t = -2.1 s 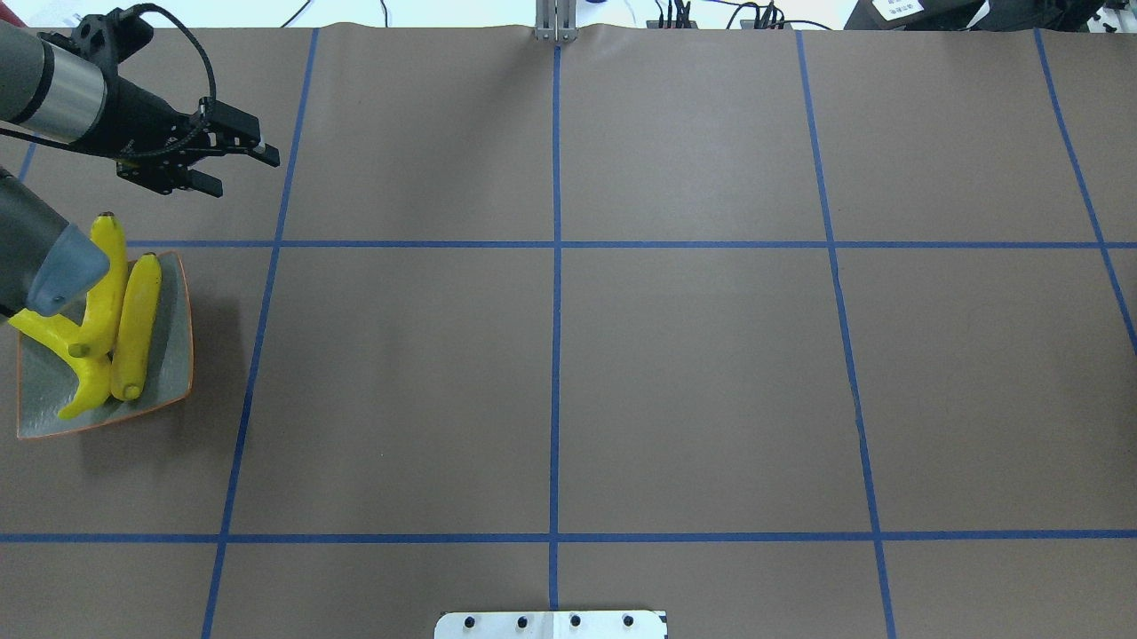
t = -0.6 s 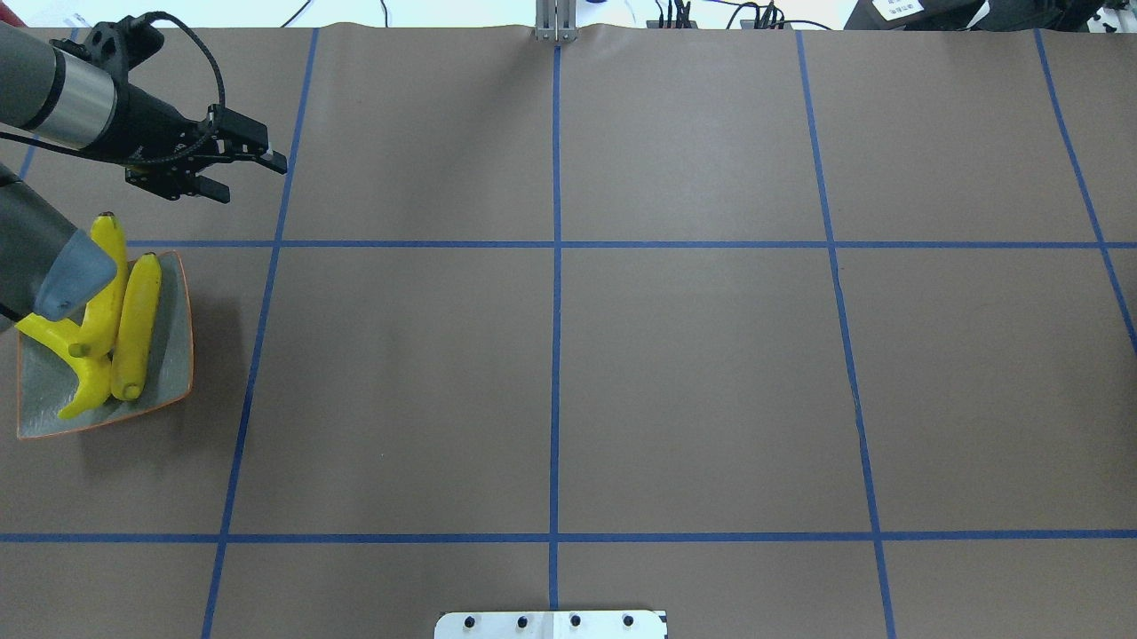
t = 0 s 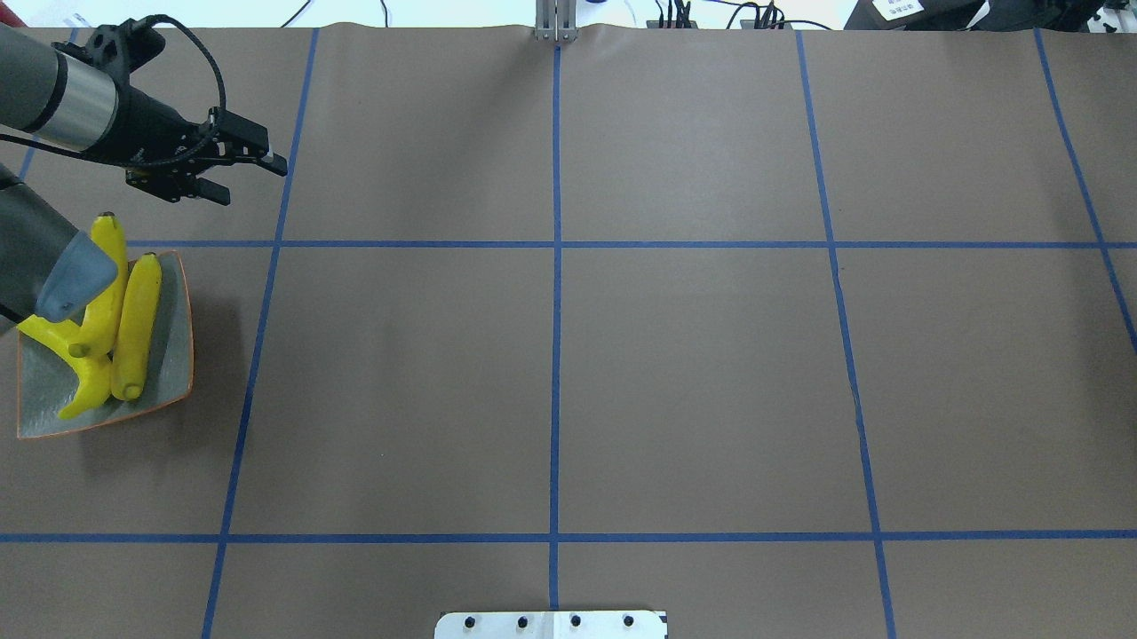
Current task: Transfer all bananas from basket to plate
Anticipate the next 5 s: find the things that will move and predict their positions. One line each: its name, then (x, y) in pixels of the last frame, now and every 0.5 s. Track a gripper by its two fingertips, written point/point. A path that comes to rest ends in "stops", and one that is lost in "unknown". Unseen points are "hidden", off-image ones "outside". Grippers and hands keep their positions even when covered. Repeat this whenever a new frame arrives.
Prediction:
long curved yellow banana: hidden hidden (983, 121) (790, 145) (675, 143) (630, 138) (584, 163) (586, 135) (587, 117) (582, 120) (575, 134)
robot's left gripper: (234, 197)/(286, 171) (247, 197)/(299, 171) (272, 181)/(325, 152) (340, 170)/(394, 137) (372, 162)/(425, 117) (398, 156)/(440, 85) (445, 136)/(463, 27) (483, 141)/(484, 12) (511, 167)/(513, 37) (546, 190)/(546, 58) (552, 193)/(552, 60)
robot's right gripper: outside outside (978, 81)/(1009, 88) (778, 102)/(807, 114) (666, 81)/(693, 101) (634, 56)/(652, 85) (601, 73)/(611, 107) (610, 40)/(612, 82) (616, 13)/(612, 59) (608, 16)/(604, 63) (597, 32)/(594, 78)

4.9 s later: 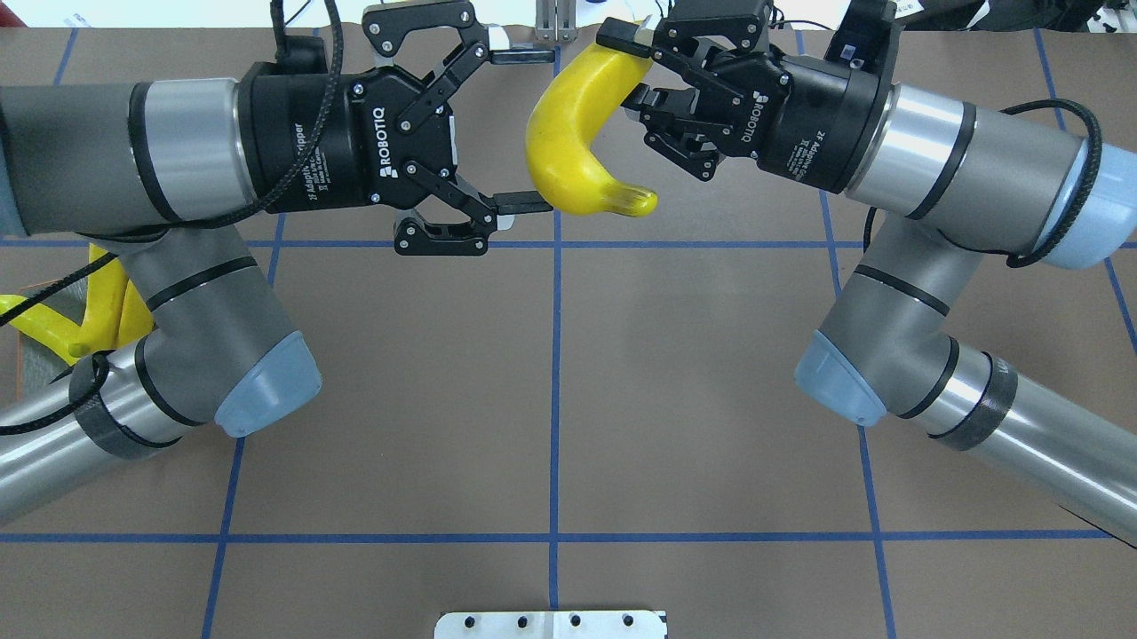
long curved yellow banana: (576, 133) (573, 139) (574, 143) (579, 140) (585, 131) (591, 118) (568, 127) (509, 165) (353, 120) (167, 116) (121, 166)
robot's left gripper: (551, 193)/(552, 60) (565, 199)/(567, 80) (577, 189)/(580, 103) (578, 185)/(581, 115) (574, 182)/(576, 118) (569, 166)/(569, 106) (561, 163)/(561, 105) (493, 199)/(501, 165) (336, 131)/(352, 116) (151, 122)/(167, 126) (66, 176)/(81, 194)
robot's right gripper: (598, 31)/(595, 77) (594, 37)/(591, 83) (591, 45)/(588, 90) (601, 20)/(593, 96) outside/(617, 92) outside/(702, 68) outside/(803, 46) outside outside outside outside

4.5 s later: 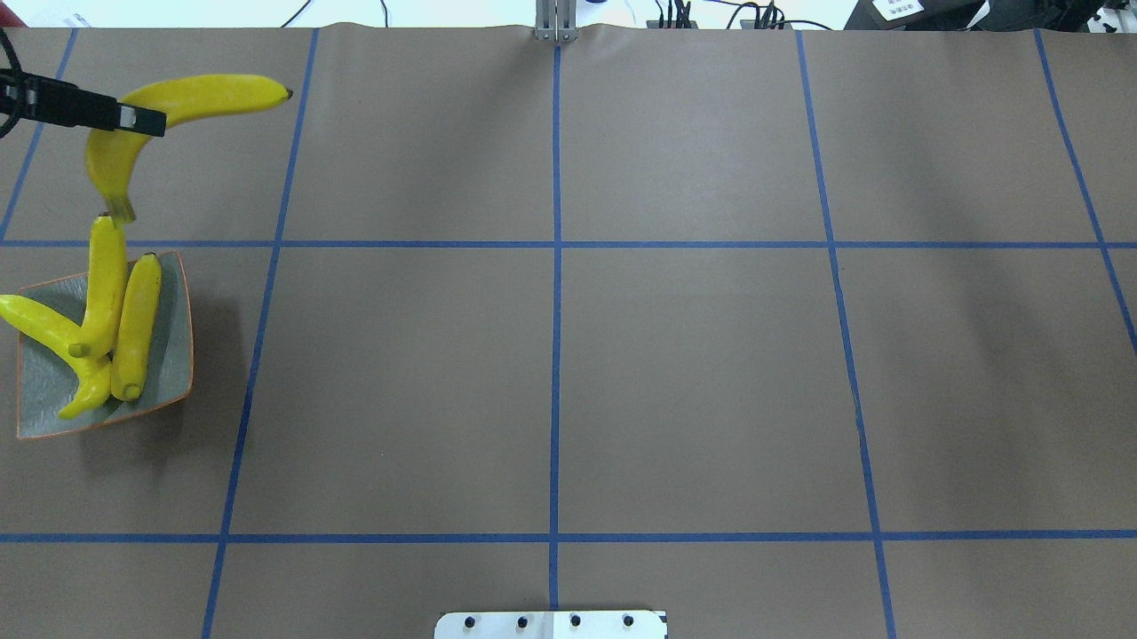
long curved yellow banana: (163, 115) (120, 168) (76, 220) (42, 266) (51, 282) (59, 298) (65, 309) (71, 313) (79, 315) (86, 317) (89, 318)
robot's left gripper: (148, 123)/(164, 128) (65, 177)/(80, 195) (29, 228)/(44, 249) (8, 264)/(23, 283) (18, 283)/(33, 302) (32, 299)/(45, 317) (35, 307)/(49, 325) (39, 316)/(52, 332) (40, 309)/(59, 330) (31, 300)/(59, 331) (61, 266)/(90, 291)

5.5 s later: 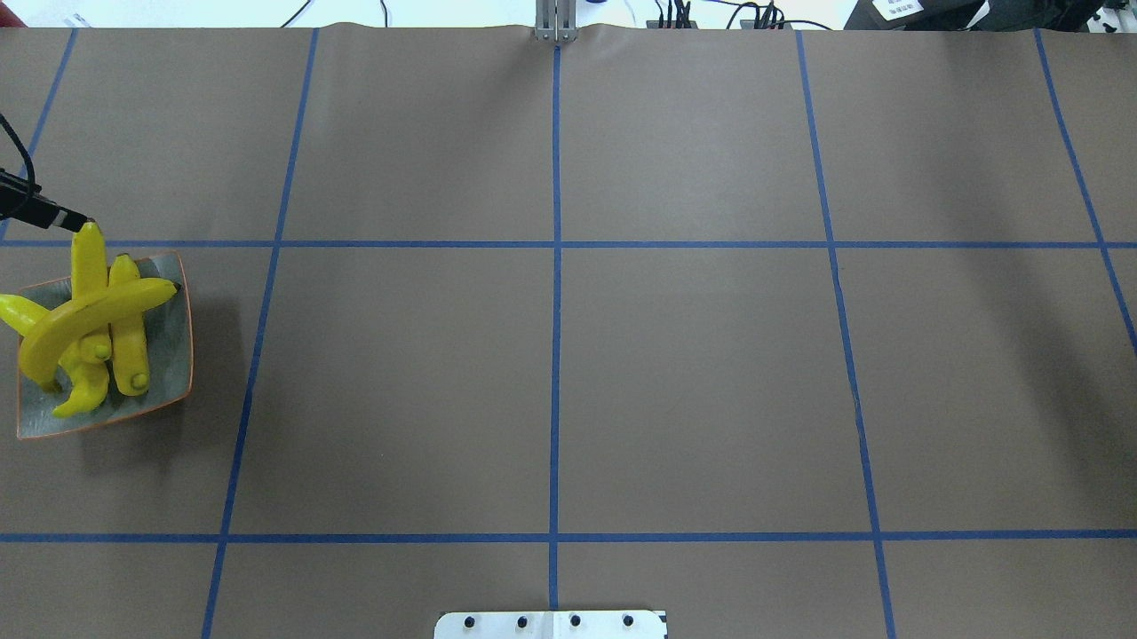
robot's left gripper: (41, 196)/(83, 225) outside outside outside outside outside stops

